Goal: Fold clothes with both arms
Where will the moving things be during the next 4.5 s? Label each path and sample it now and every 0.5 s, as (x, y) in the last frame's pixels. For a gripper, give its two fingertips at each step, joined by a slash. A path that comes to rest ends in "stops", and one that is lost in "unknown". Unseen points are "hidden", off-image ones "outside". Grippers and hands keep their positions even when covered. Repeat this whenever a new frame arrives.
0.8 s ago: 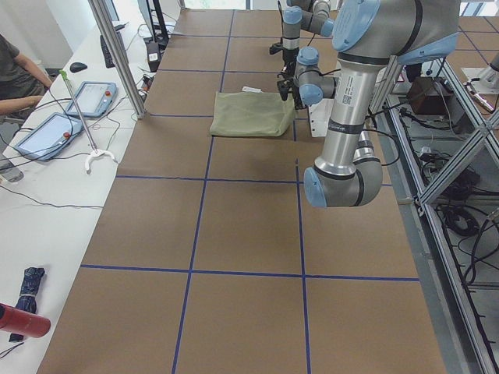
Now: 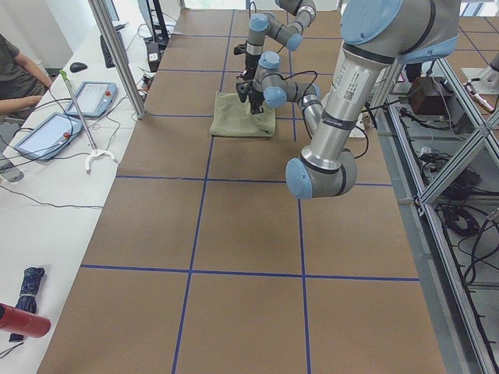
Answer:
robot's left gripper: (250, 114)/(250, 113) (219, 119)/(217, 115) (196, 134)/(193, 120) (186, 152)/(187, 136) (172, 200)/(183, 183) (172, 255)/(188, 234) (187, 275)/(202, 251) (211, 283)/(220, 255) (219, 281)/(226, 254) (218, 280)/(226, 253)
robot's right gripper: (248, 90)/(248, 90) (225, 94)/(228, 93) (211, 86)/(222, 81) (209, 63)/(216, 57) (222, 35)/(224, 28) (236, 16)/(234, 9) (243, 10)/(242, 3) (250, 11)/(250, 5) (253, 10)/(253, 4) (255, 8)/(255, 2)

